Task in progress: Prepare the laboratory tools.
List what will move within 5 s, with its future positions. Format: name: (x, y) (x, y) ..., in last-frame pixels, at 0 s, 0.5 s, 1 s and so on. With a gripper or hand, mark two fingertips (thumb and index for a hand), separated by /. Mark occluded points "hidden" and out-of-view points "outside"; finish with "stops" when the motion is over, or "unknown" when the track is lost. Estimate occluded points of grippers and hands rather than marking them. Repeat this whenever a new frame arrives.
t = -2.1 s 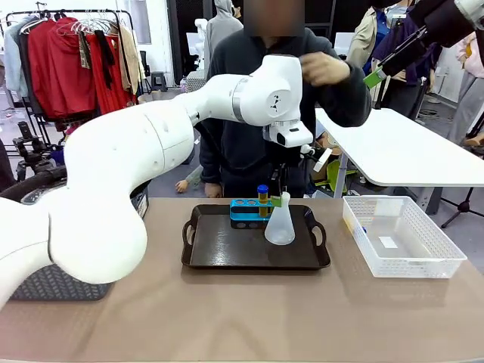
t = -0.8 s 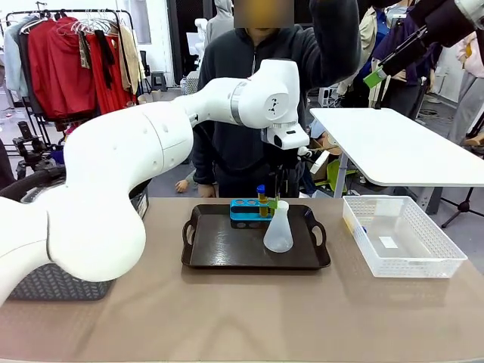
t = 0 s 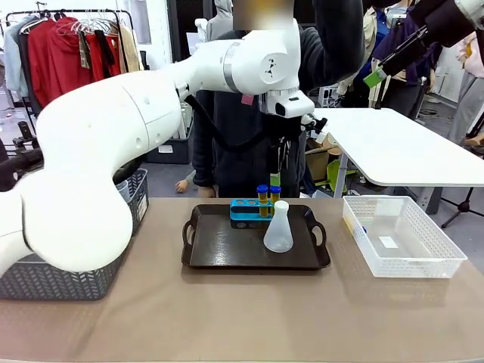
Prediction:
blue-capped test tube of yellow liquid: (263, 5) hidden (252, 180) (252, 188) (251, 199) stops
blue-capped test tube of yellow liquid: (355, 225) (355, 225) (355, 225) (355, 225) (355, 225) (355, 225) (355, 226) (349, 190) (323, 132) (279, 77) (248, 30)
hand on the left: (213, 197)/(208, 203) (216, 197)/(211, 203) (224, 195)/(219, 201) (227, 196)/(221, 201) (228, 196)/(223, 202) (226, 196)/(221, 202) (223, 195)/(218, 200) (217, 194)/(212, 200) (211, 196)/(206, 201) (205, 197)/(200, 203) (203, 198)/(197, 204)
hand on the right: outside (275, 37)/(271, 28) (259, 147)/(254, 145) (270, 168)/(270, 170) (287, 165)/(293, 173) (325, 192)/(334, 199) (359, 220)/(371, 229) (354, 182)/(361, 193) (330, 119)/(332, 123) (285, 63)/(282, 60) (256, 16)/(249, 11)
robot's left gripper: (276, 185)/(285, 169) (253, 154)/(259, 138) (221, 121)/(226, 107) (194, 94)/(185, 81) (185, 86)/(167, 76) (187, 88)/(169, 78) (140, 78)/(121, 72) (115, 75)/(92, 67) (118, 111)/(91, 101) (117, 129)/(87, 122) (116, 133)/(87, 125)

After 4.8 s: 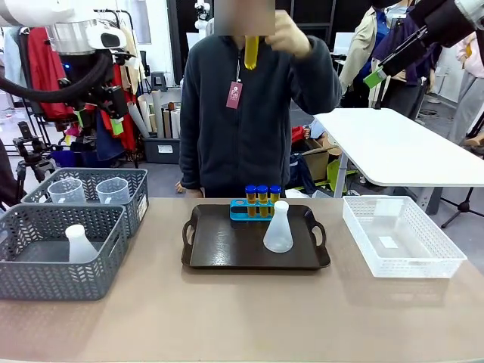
blue-capped test tube of yellow liquid: (252, 45) (243, 17) (240, 25) (236, 57) (232, 167) (239, 192) (240, 201) stops
clear plastic measuring cup: (114, 197) (114, 197) (114, 197) (114, 197) (114, 197) (114, 197) (114, 197) (114, 197) (114, 197) (114, 189) (113, 177)
hand on the left: (202, 198)/(197, 204) (204, 197)/(198, 203) (205, 197)/(200, 203) (206, 197)/(201, 203) (208, 193)/(203, 199) (215, 190)/(210, 196) (223, 188)/(220, 194) (222, 185)/(219, 191) (220, 183)/(217, 187) outside outside
hand on the right: (259, 29)/(252, 21) (252, 4)/(245, 1) (247, 10)/(238, 7) (240, 41)/(232, 39) (235, 154)/(228, 155) (244, 173)/(237, 177) (255, 162)/(244, 164) outside outside outside outside
robot's left gripper: (117, 132)/(87, 124) (112, 139)/(82, 131) (113, 163)/(82, 159) (122, 174)/(91, 174) (123, 178)/(92, 178) (124, 187)/(93, 187) (122, 194)/(92, 195) (123, 200)/(93, 201) (121, 202)/(97, 202) (114, 203)/(105, 203) (111, 196)/(106, 196)

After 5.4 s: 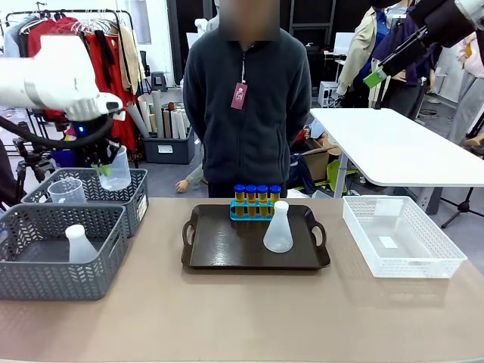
clear plastic measuring cup: (113, 169) (110, 141) (111, 132) (112, 131) (132, 115) (169, 105) (193, 111) (206, 123) (216, 133) (220, 153) (228, 182)
robot's left gripper: (107, 176)/(102, 175) (97, 142)/(92, 142) (99, 133)/(94, 132) (99, 135)/(95, 134) (114, 121)/(110, 120) (149, 106)/(146, 104) (182, 122)/(181, 120) (193, 135)/(191, 132) (194, 137)/(193, 134) (199, 154)/(197, 152) (209, 187)/(208, 184)

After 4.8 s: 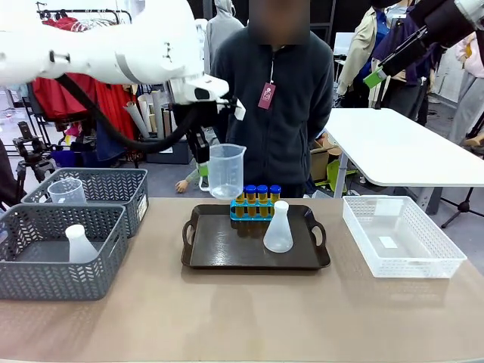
clear plastic measuring cup: (225, 172) (232, 197) (231, 217) (230, 222) stops
robot's left gripper: (205, 174)/(204, 172) (213, 200)/(212, 197) (213, 220)/(212, 217) (212, 225)/(211, 222) (214, 228)/(212, 221) (215, 226)/(209, 211) (215, 223)/(208, 207) (216, 223)/(209, 207) (214, 211)/(207, 196) (204, 173)/(197, 160) (195, 127)/(191, 116)

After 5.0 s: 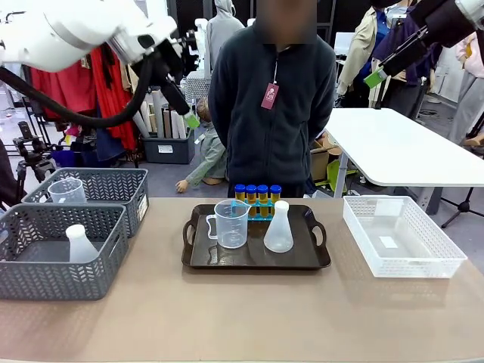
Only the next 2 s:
robot's left gripper: (195, 127)/(191, 116) (189, 95)/(187, 85) (186, 89)/(184, 80) stops

